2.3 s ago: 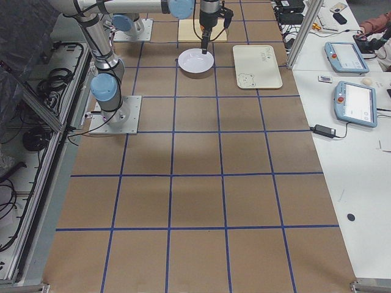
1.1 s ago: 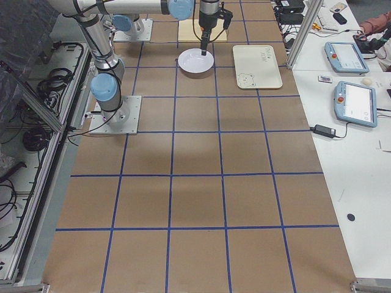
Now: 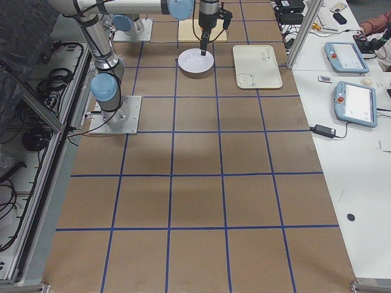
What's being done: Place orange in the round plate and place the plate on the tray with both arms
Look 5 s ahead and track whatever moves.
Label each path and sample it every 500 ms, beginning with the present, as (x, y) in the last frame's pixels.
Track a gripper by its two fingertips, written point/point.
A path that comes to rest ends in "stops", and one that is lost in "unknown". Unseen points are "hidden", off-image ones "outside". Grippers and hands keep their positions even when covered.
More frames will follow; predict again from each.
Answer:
robot's left gripper: outside outside outside/(213, 4) (211, 9)/(211, 17) (208, 14)/(208, 22) (206, 19)/(206, 27) (205, 22)/(204, 29) (209, 22)/(209, 28) (209, 31)/(211, 37) (198, 47)/(199, 54) (191, 55)/(192, 62)

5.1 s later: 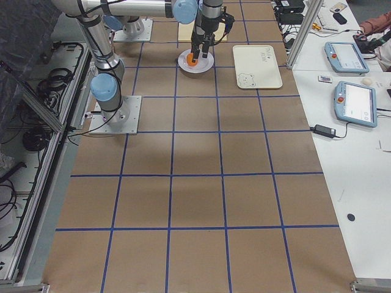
robot's left gripper: (191, 55)/(193, 62) (202, 41)/(204, 48) (208, 9)/(211, 16) outside stops
robot's right gripper: (208, 46)/(205, 58) (208, 46)/(205, 58) (212, 50)/(209, 64) (215, 61)/(213, 76) (215, 67)/(214, 82) (211, 64)/(211, 79) (205, 65)/(206, 78) (202, 64)/(204, 76) (201, 65)/(202, 74) (201, 68)/(202, 73) (201, 70)/(202, 71)

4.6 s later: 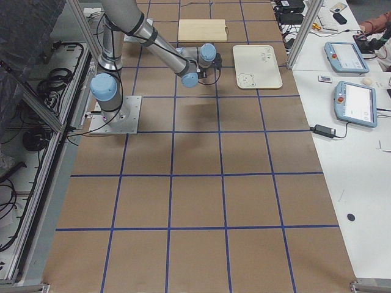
orange: hidden hidden hidden (202, 48) (214, 47) (235, 47) (246, 50) (251, 54) (254, 58) stops
white round plate: (196, 60) (196, 60) (200, 56) (204, 52) (218, 49) (239, 48) (250, 51) (255, 56) (258, 60) stops
robot's right gripper: (201, 69)/(202, 73) (202, 70)/(202, 71) (205, 67)/(206, 68) (208, 61)/(208, 62) (220, 59)/(220, 59) (243, 59)/(243, 60) (257, 65)/(257, 66) (259, 69)/(259, 70) (259, 70)/(259, 72) (262, 63)/(261, 75) (258, 60)/(257, 74)

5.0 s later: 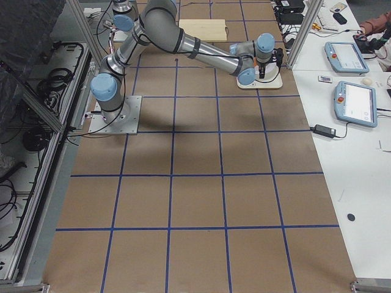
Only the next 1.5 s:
robot's right gripper: (258, 60)/(257, 74) (237, 50)/(236, 64) (215, 47)/(213, 60) (211, 44)/(209, 56)

